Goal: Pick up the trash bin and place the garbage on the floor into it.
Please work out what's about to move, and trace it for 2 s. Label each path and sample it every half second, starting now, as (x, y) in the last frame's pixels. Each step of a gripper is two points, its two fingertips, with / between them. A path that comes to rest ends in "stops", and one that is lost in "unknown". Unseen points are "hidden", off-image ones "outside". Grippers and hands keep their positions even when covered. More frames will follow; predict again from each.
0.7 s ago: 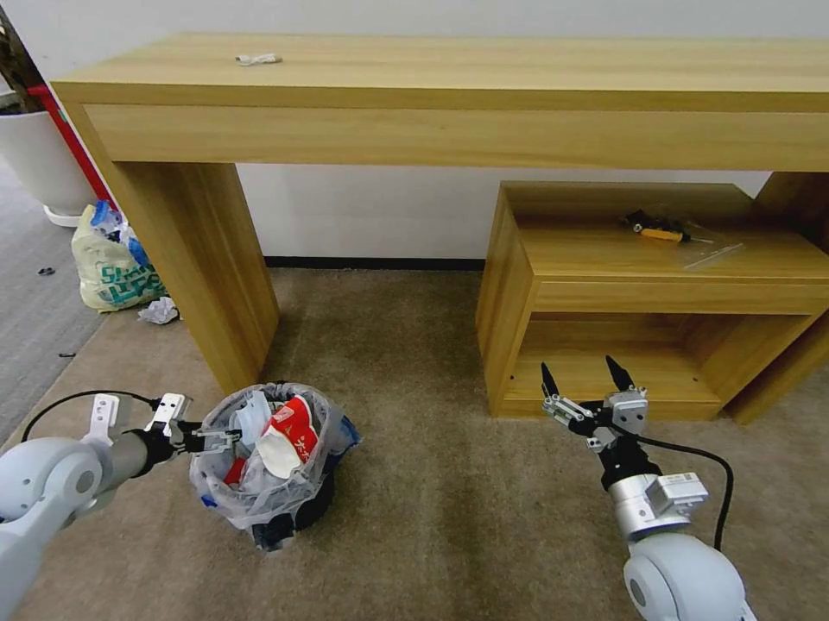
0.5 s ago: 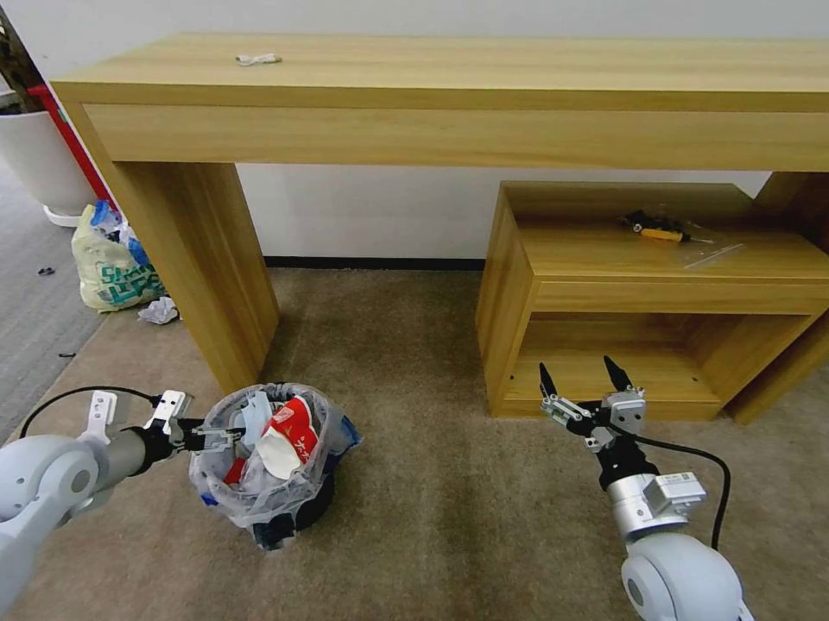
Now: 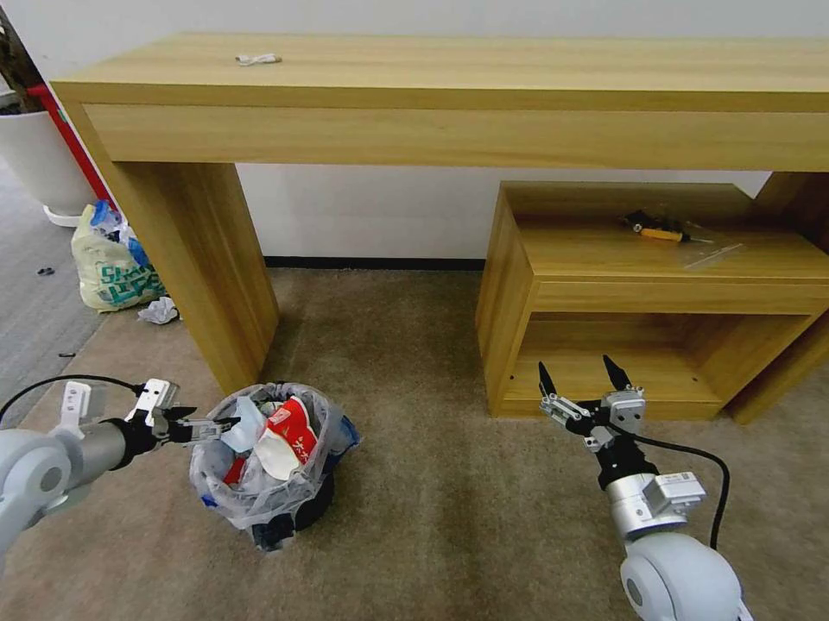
robot's left gripper: (193, 413)/(239, 423) (169, 403)/(220, 404) (143, 385)/(202, 374) (145, 412)/(210, 398) (157, 426)/(224, 414)
robot's right gripper: (606, 359)/(542, 365) (612, 358)/(547, 365) (610, 380)/(544, 385) (618, 408)/(545, 412) (634, 406)/(554, 408)

